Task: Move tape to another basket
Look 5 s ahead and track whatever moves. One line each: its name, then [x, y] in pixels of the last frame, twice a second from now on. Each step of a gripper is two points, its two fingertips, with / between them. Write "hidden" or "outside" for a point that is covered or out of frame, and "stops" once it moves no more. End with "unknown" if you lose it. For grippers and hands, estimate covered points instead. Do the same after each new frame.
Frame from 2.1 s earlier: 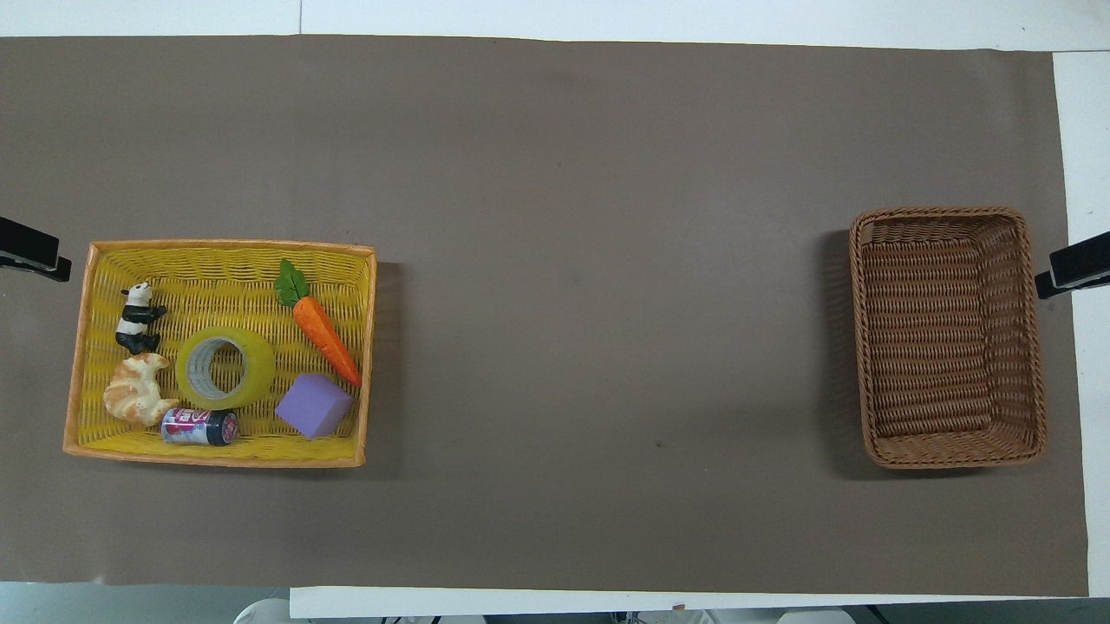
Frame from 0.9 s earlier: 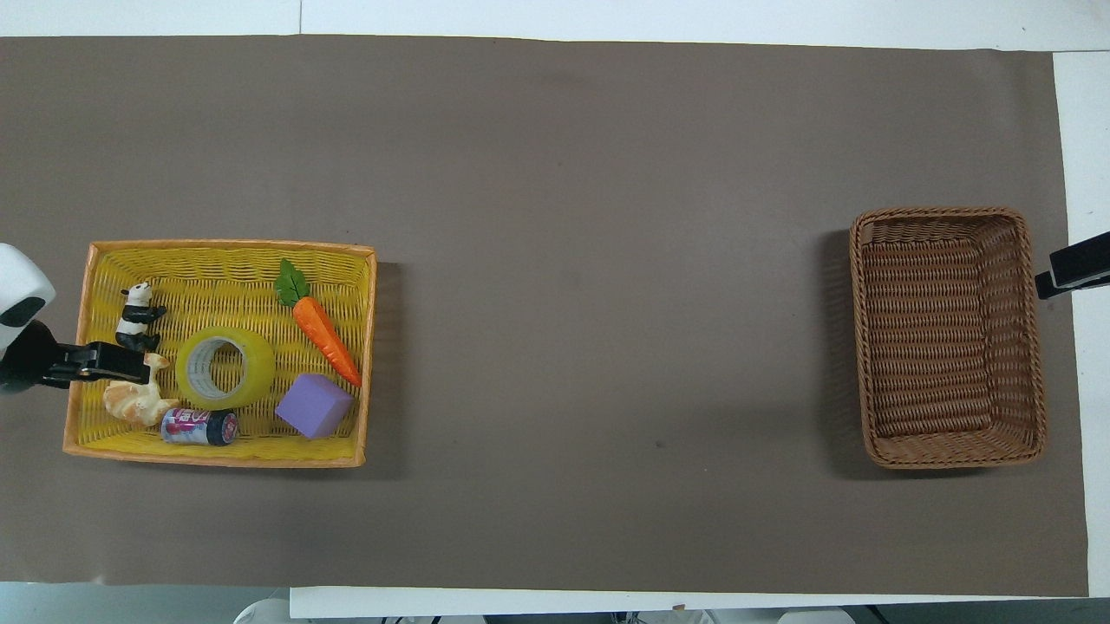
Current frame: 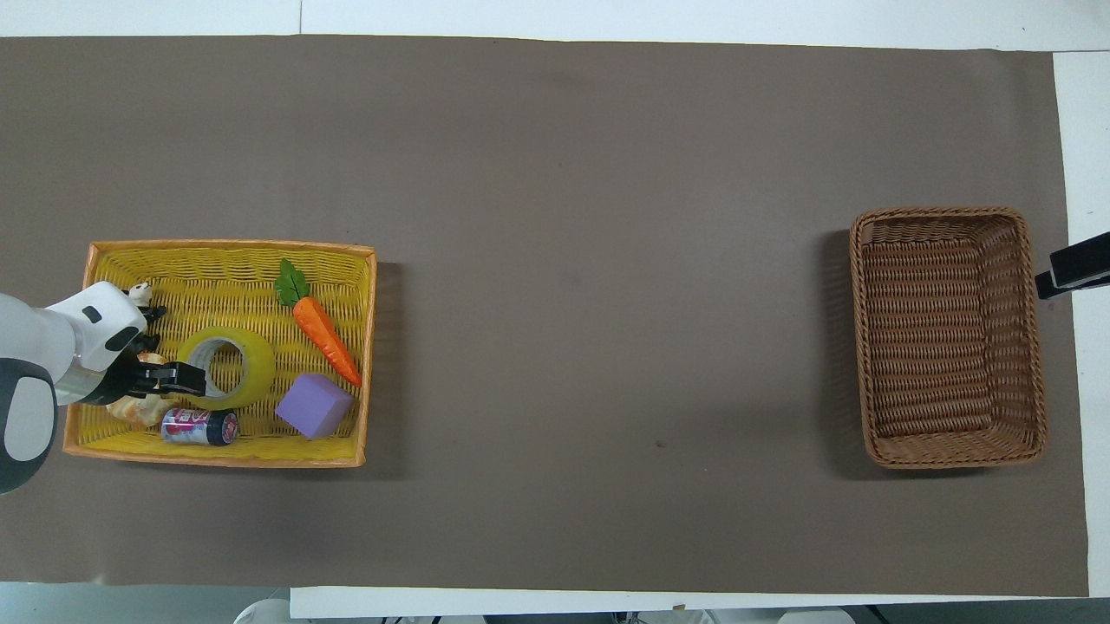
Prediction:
yellow tape roll: [225, 367] [225, 367] [225, 367] [226, 368] [218, 352] [256, 318] [389, 301] [457, 309] [465, 307] stops
robot's left gripper: [197, 387]/[142, 390] [213, 384]/[161, 385] [223, 384]/[177, 386] [222, 385]/[192, 385] [194, 368]/[178, 368] [230, 319]/[215, 322] [369, 300]/[354, 306] [444, 324]/[428, 330] stops
robot's right gripper: outside/[1044, 287] outside/[1044, 287] outside/[1044, 287] outside/[1044, 287] outside/[1044, 287] outside/[1044, 287] outside/[1043, 287] [1083, 282]/[998, 294] [905, 271]/[867, 272] [712, 271]/[687, 254] [579, 285]/[545, 263]

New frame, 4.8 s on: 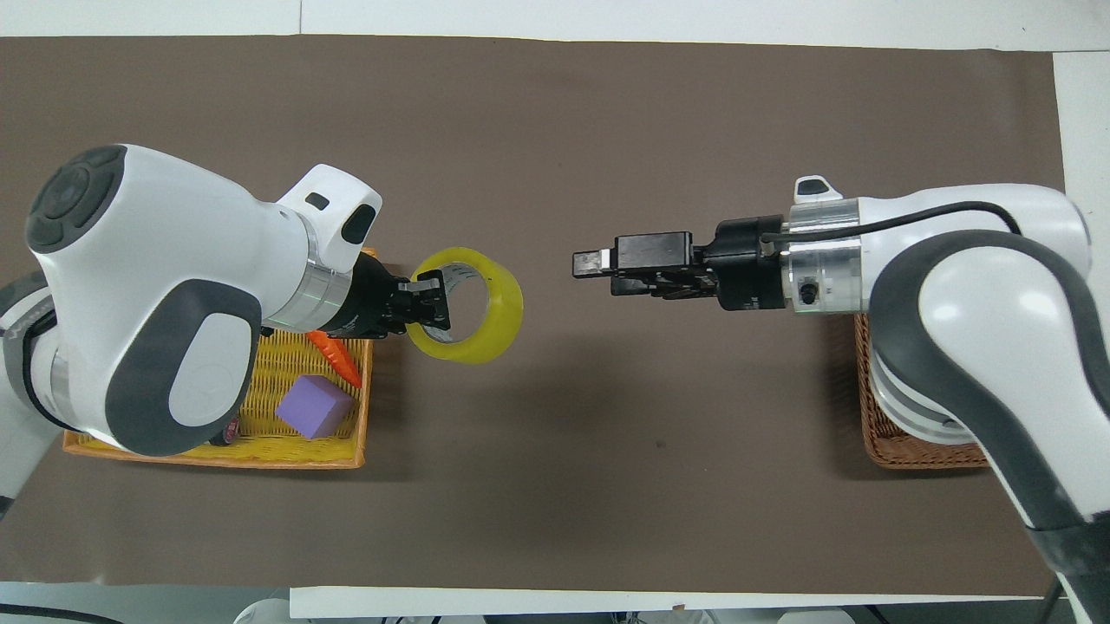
yellow tape roll: [465, 305] [470, 314] [472, 315] [472, 315] [472, 315] [469, 315] [478, 306] [631, 281] [827, 290] [946, 330] [943, 341]
robot's left gripper: [440, 318]/[424, 323] [444, 326]/[427, 331] [445, 327]/[428, 332] [445, 327]/[428, 332] [445, 327]/[428, 332] [443, 326]/[427, 331] [438, 322]/[390, 338] [260, 288]/[186, 312] [129, 315]/[56, 346] [91, 303]/[9, 334] [72, 298]/outside
robot's right gripper: [614, 284]/[580, 266] [557, 293]/[521, 271] [535, 305]/[498, 283] [526, 312]/[488, 291] [514, 315]/[478, 298] [504, 313]/[480, 303] [505, 312]/[481, 302] [640, 267]/[627, 257] [870, 287]/[869, 278] [967, 324]/[969, 324] [960, 331]/[961, 333]

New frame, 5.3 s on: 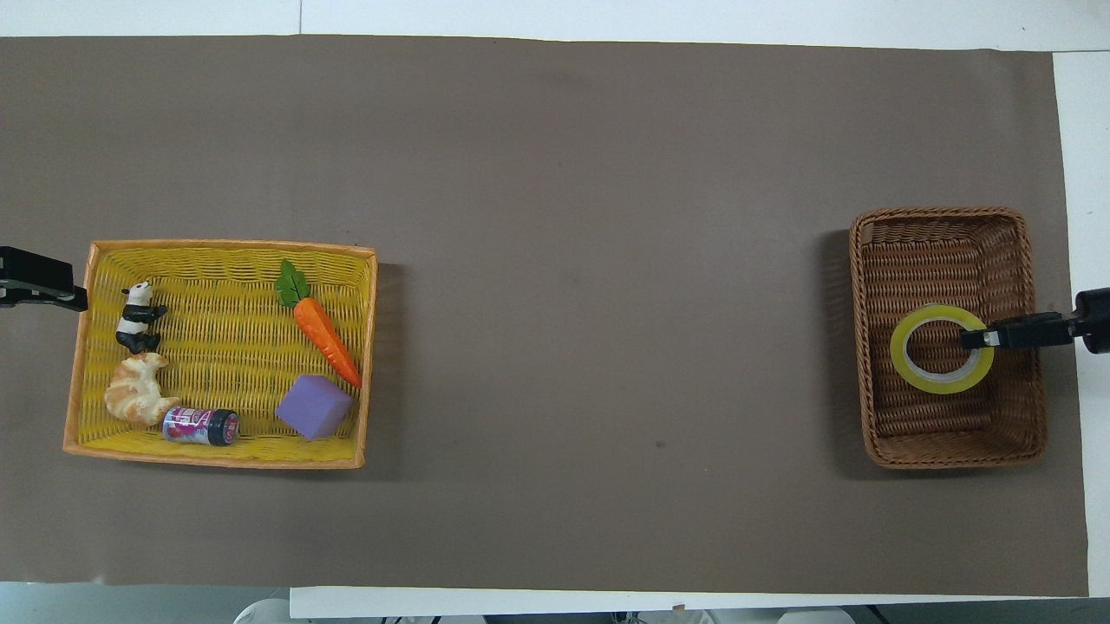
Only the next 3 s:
yellow tape roll: [942, 348] [939, 348] [941, 344] [939, 332] [944, 325] stops
robot's right gripper: [956, 336]/[958, 340] [954, 337]/[954, 341] [961, 331]/[960, 338] [981, 294]/[966, 313] [1032, 264]/[1002, 293] [1052, 243]/[972, 262] outside/[1042, 270]

